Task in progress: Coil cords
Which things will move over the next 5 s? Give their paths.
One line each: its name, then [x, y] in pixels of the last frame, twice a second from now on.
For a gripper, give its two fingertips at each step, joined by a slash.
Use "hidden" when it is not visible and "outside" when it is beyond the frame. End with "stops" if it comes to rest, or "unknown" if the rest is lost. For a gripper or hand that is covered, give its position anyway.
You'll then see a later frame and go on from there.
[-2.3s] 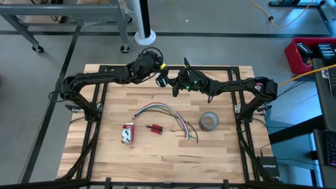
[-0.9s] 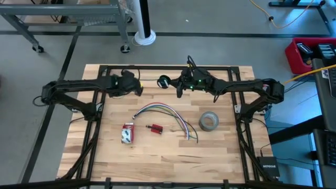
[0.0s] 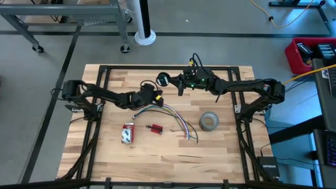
thin green wire: [156, 87] [157, 86] [158, 86] [159, 84] [157, 82] [157, 81] [158, 81] [158, 81] [157, 80] [157, 79] [164, 87]
robot's left gripper: [162, 91]/[162, 91] [163, 94]/[165, 95] [158, 91]/[161, 93] [157, 88]/[159, 89] [156, 80]/[158, 81] [158, 82]/[159, 83] [158, 79]/[159, 80] [159, 78]/[160, 79] [159, 79]/[160, 80] [159, 80]/[159, 80] [167, 91]/[167, 91]

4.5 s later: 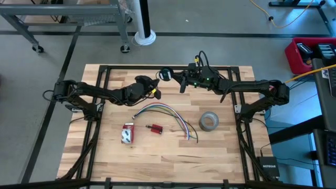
black wire spool with white label: [166, 74] [163, 75] [163, 77] [164, 78] [164, 80] [164, 81] [163, 82] [163, 82] [163, 82] [163, 81] [163, 78]
thin green wire: [157, 79] [164, 87] [168, 88] [168, 89] [165, 89] [162, 88] [158, 86] [155, 85] [154, 85] stops
robot's left gripper: [159, 80]/[159, 80] [167, 91]/[167, 91] [175, 93]/[175, 93] [174, 95]/[174, 95] [170, 87]/[170, 87] [173, 82]/[173, 82] [163, 76]/[163, 76] [155, 80]/[155, 80] [150, 85]/[151, 86] [152, 90]/[153, 91] [152, 91]/[152, 91]
robot's right gripper: [170, 74]/[170, 74] [167, 75]/[167, 75] [167, 77]/[167, 77] [168, 79]/[168, 79] [168, 81]/[168, 81] [168, 81]/[168, 81] [168, 81]/[168, 81] [167, 83]/[167, 83] [166, 81]/[166, 81] [166, 81]/[166, 81] [167, 78]/[167, 78]

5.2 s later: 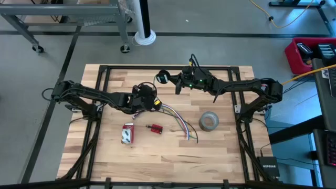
black wire spool with white label: [163, 77] [163, 76] [163, 75] [164, 78] [164, 80] [164, 81] [164, 82] [163, 83] [163, 84] stops
thin green wire: [154, 87] [161, 91] [169, 93] [174, 93] [173, 92] [170, 91] [168, 91] [165, 91] [163, 91] [161, 91] [159, 92]
robot's left gripper: [156, 91]/[156, 91] [162, 91]/[162, 91] [170, 90]/[170, 90] [173, 86]/[173, 86] [174, 87]/[174, 87] [171, 82]/[171, 82] [167, 78]/[167, 78] [164, 80]/[164, 80] [159, 80]/[159, 80] stops
robot's right gripper: [167, 77]/[167, 77] [166, 75]/[166, 75] [167, 75]/[167, 75] [167, 78]/[167, 78] [167, 80]/[167, 80] [167, 82]/[168, 82] stops

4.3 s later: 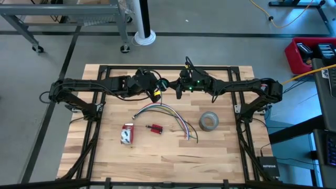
thin green wire: [161, 91] [160, 92] [158, 92] [157, 92] [153, 92] [151, 89] [150, 87] [151, 88] [154, 89] [158, 91] [159, 92]
robot's left gripper: [159, 80]/[159, 80] [159, 80]/[159, 80] [157, 79]/[157, 79] [154, 81]/[154, 81] [153, 81]/[153, 82] [149, 83]/[150, 84] [149, 86]/[149, 87] [152, 90]/[152, 90] [155, 89]/[155, 89] [163, 92]/[163, 92] [164, 93]/[164, 93]

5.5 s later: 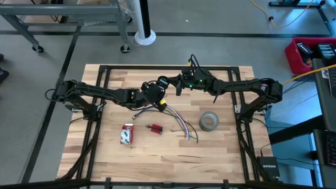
robot's left gripper: [164, 93]/[165, 94] [164, 94]/[165, 95] [164, 95]/[165, 95] [164, 95]/[165, 96] [164, 95]/[165, 95] [167, 93]/[167, 93] [170, 92]/[170, 92] [171, 90]/[171, 90] [171, 91]/[171, 91] [171, 90]/[172, 91] [172, 87]/[172, 87]

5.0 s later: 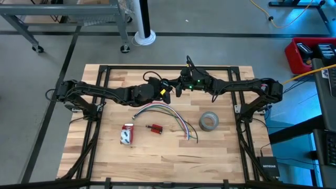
black wire spool with white label: [164, 86] [164, 87] [165, 88] [166, 91] [168, 94] [169, 96] [169, 96] [168, 97] [167, 96] stops
thin green wire: [165, 89] [166, 89] [168, 89] [171, 88] [174, 87] [176, 86] stops
robot's left gripper: [172, 87]/[172, 87] [171, 87]/[172, 87] [172, 89]/[172, 90] [172, 94]/[172, 94] [168, 92]/[169, 93] [163, 94]/[164, 94] [160, 92]/[160, 94] [168, 87]/[170, 91] [171, 83]/[172, 86] [174, 81]/[175, 84] [175, 82]/[177, 85]
robot's right gripper: [167, 82]/[167, 82] [168, 83]/[168, 83] [168, 85]/[168, 85] [169, 90]/[169, 90] [172, 92]/[172, 92] [172, 92]/[172, 92] [171, 92]/[171, 92] [171, 93]/[171, 93] [170, 93]/[170, 93] [167, 92]/[167, 92] [167, 90]/[167, 90]

